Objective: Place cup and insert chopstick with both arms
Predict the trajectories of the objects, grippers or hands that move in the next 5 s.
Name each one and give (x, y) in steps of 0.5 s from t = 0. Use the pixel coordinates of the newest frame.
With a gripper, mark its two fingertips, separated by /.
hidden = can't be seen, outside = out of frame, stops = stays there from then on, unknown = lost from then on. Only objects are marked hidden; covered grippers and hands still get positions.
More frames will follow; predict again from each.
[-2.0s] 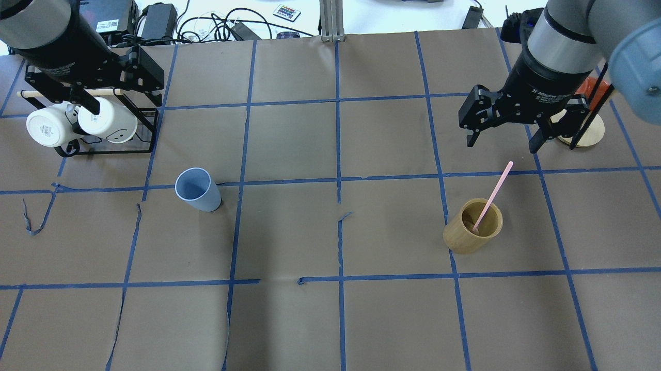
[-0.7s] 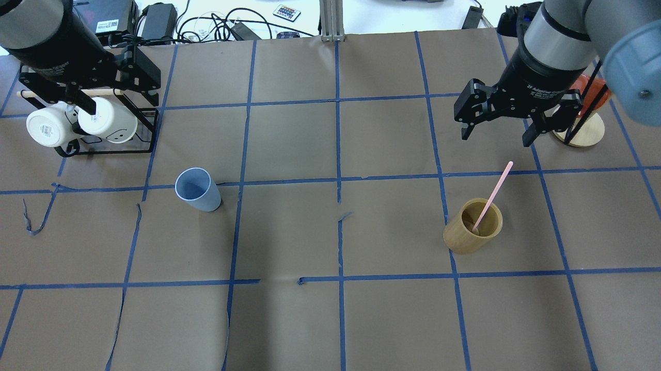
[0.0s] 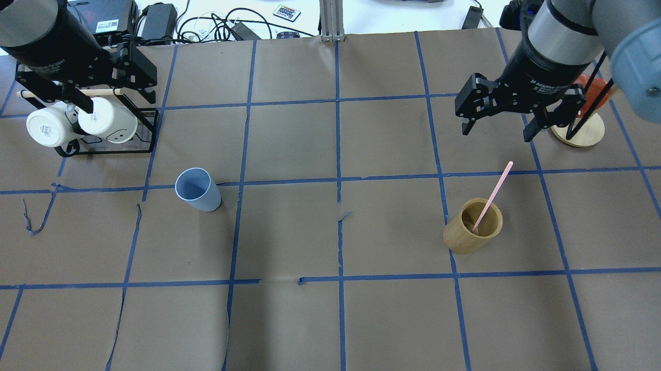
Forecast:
light blue cup: (198, 190) (198, 190) (198, 190) (198, 190) (198, 190) (198, 190) (218, 182) (242, 172) (275, 164) (325, 156) (334, 147)
robot's left gripper: (94, 108)/(151, 99) (85, 112)/(142, 102) (92, 152)/(142, 139) (124, 185)/(169, 174) (139, 186)/(181, 177) (151, 196)/(191, 188) (170, 201)/(188, 196) (205, 182)/(207, 182) (275, 175)/(277, 174) (309, 161)/(311, 160) (317, 151)/(319, 151)
robot's right gripper: (467, 131)/(523, 137) (468, 128)/(526, 135) (474, 128)/(529, 135) (481, 141)/(531, 150) (483, 151)/(528, 159) (497, 161)/(531, 166) (496, 162)/(527, 168) (501, 165)/(521, 168) (498, 165)/(518, 168) (497, 166)/(516, 169) (504, 166)/(508, 167)

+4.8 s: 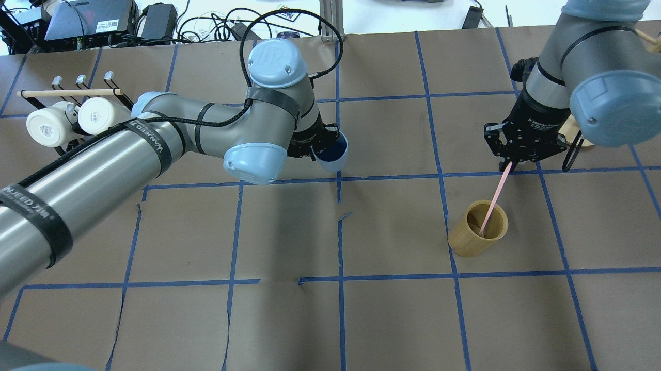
pink chopstick: (494, 201) (492, 197) (489, 187) (491, 180) (481, 140) (468, 93) (430, 68) (376, 65) (344, 70) (339, 81) (342, 114)
robot's left gripper: (313, 156)/(315, 155) (320, 147)/(323, 146) (299, 129)/(319, 124) (203, 98)/(248, 94) (126, 113)/(181, 110) (123, 120)/(179, 109) (125, 111)/(180, 102) stops
robot's right gripper: (502, 167)/(510, 169) (503, 162)/(508, 163) (499, 148)/(504, 149) (501, 145)/(506, 146) (519, 116)/(524, 117) (507, 44)/(513, 46) (436, 24)/(441, 24) (375, 35)/(380, 35) (346, 44)/(351, 45) (341, 55)/(345, 56) (342, 60)/(348, 61)

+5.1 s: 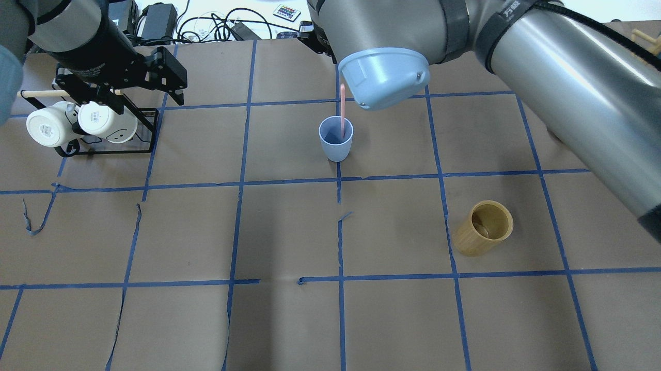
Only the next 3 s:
pink chopstick: (342, 118) (346, 127) (351, 135) stops
robot's right gripper: (341, 59)/(349, 61) (335, 54)/(382, 61) (391, 72)/(444, 74) (457, 94)/(516, 93) (496, 96)/(560, 91) (496, 101)/(558, 96) (487, 109)/(546, 103)

